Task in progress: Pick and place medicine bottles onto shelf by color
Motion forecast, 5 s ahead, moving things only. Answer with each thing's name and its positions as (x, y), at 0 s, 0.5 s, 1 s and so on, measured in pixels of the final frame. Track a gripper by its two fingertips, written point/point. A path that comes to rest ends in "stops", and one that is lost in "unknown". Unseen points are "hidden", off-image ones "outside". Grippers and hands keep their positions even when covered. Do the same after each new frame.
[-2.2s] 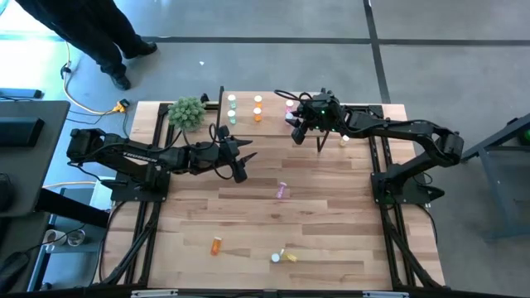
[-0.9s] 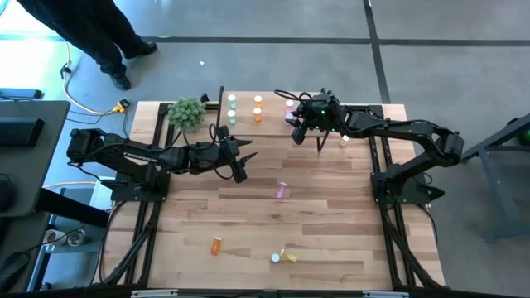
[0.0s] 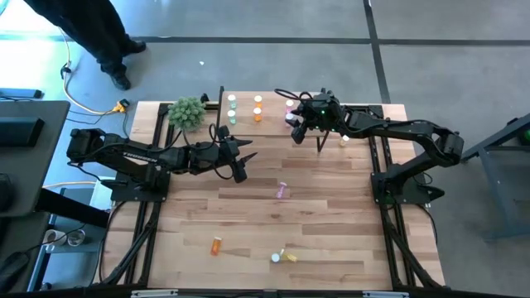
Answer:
robot's left gripper: (252, 142)/(257, 153) (252, 142)/(257, 153) (252, 142)/(257, 153) (249, 145)/(253, 155) (231, 146)/(235, 156) (227, 145)/(231, 155) (227, 145)/(231, 155) (228, 148)/(231, 158) stops
robot's right gripper: (286, 120)/(291, 112) (285, 119)/(290, 111) (284, 120)/(288, 112) (300, 111)/(305, 102) (323, 113)/(331, 105) (339, 120)/(348, 116) (350, 125)/(359, 123) (353, 137)/(361, 136) (348, 142)/(356, 140) (345, 139)/(354, 138) (342, 141)/(350, 139)

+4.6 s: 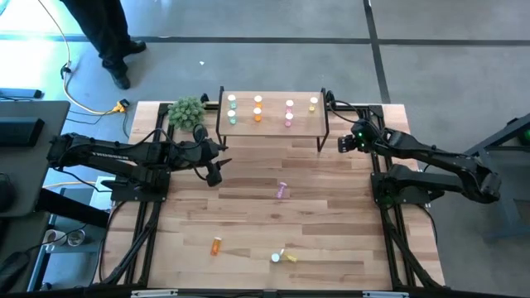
robot's right gripper: (345, 140)/(353, 139) (343, 140)/(351, 139) (342, 139)/(351, 138) (340, 139)/(348, 138) (342, 139)/(346, 138) (341, 138)/(346, 138) (344, 125)/(349, 124) (350, 105)/(356, 104) (335, 103)/(340, 101) (316, 112)/(320, 109) (310, 118)/(314, 115)

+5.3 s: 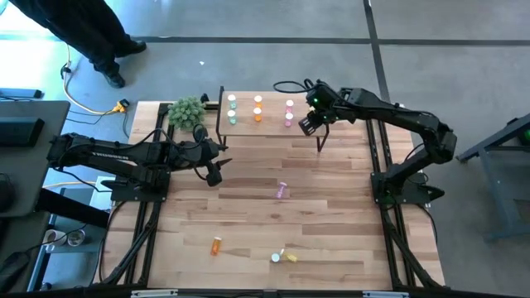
robot's left gripper: (228, 149)/(232, 159) (228, 149)/(232, 159) (228, 149)/(232, 159) (228, 149)/(232, 159) (228, 149)/(232, 159) (228, 152)/(231, 162) (222, 167)/(224, 177) (220, 178)/(222, 188) (219, 185)/(220, 196) stops
robot's right gripper: (310, 118)/(314, 115) (310, 119)/(314, 115) (310, 120)/(316, 116) (309, 120)/(315, 115) (309, 118)/(316, 113) (312, 112)/(318, 107) (308, 137)/(313, 131) (307, 167)/(312, 161) (299, 196)/(304, 189) (291, 215)/(293, 208) (293, 239)/(292, 230)

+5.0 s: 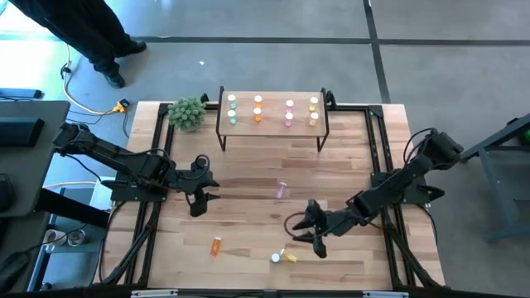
green medicine bottle: (276, 257) (276, 257) (276, 257) (276, 257) (276, 257) (276, 257) (276, 257) (276, 257) (275, 257) (273, 255) (268, 247)
robot's right gripper: (293, 239)/(292, 230) (290, 259)/(288, 249) (284, 263)/(282, 250) (289, 260)/(287, 247) (284, 261)/(282, 248) (278, 263)/(277, 251) (276, 263)/(275, 250) (275, 264)/(274, 251) (274, 264)/(273, 254) (274, 261)/(274, 256) (268, 252)/(268, 247)

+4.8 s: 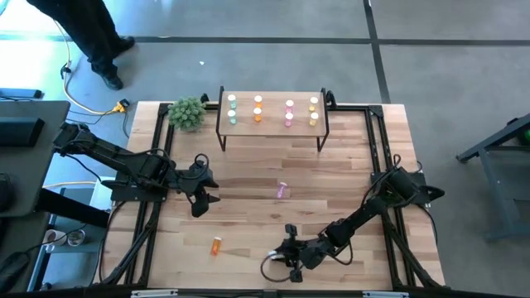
green medicine bottle: (272, 254) (263, 235) (246, 211) (242, 186) (241, 182) (240, 179) stops
robot's left gripper: (218, 188)/(220, 200) (223, 187)/(224, 199) (226, 185)/(224, 198) (227, 177)/(226, 190) (227, 167)/(226, 180) (233, 169)/(232, 182) (235, 173)/(234, 185) stops
robot's right gripper: (271, 258)/(271, 253) (261, 241)/(261, 237) (246, 217)/(246, 213) (242, 193)/(243, 189) (242, 184)/(243, 180) (240, 185)/(241, 181) (241, 186)/(241, 182) (238, 186)/(239, 182) stops

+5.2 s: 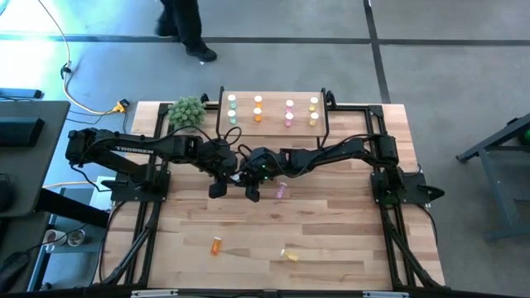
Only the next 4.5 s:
green medicine bottle: (236, 178) (236, 178) (236, 176) (236, 175) (236, 173) (236, 172) (236, 172) (236, 161) (232, 139) (232, 125)
robot's left gripper: (236, 176)/(236, 182) (236, 176)/(236, 181) (236, 176)/(236, 181) (236, 173)/(236, 179) (236, 170)/(236, 175) (236, 170)/(237, 175) (236, 169)/(236, 174) (235, 161)/(236, 167) (233, 138)/(234, 143) (227, 122)/(229, 127)
robot's right gripper: (235, 186)/(236, 182) (235, 187)/(236, 181) (239, 188)/(240, 181) (243, 185)/(244, 177) (253, 182)/(255, 175) (263, 185)/(266, 177) (273, 183)/(276, 175) (278, 180)/(282, 171) (280, 166)/(284, 157) (284, 156)/(288, 148)

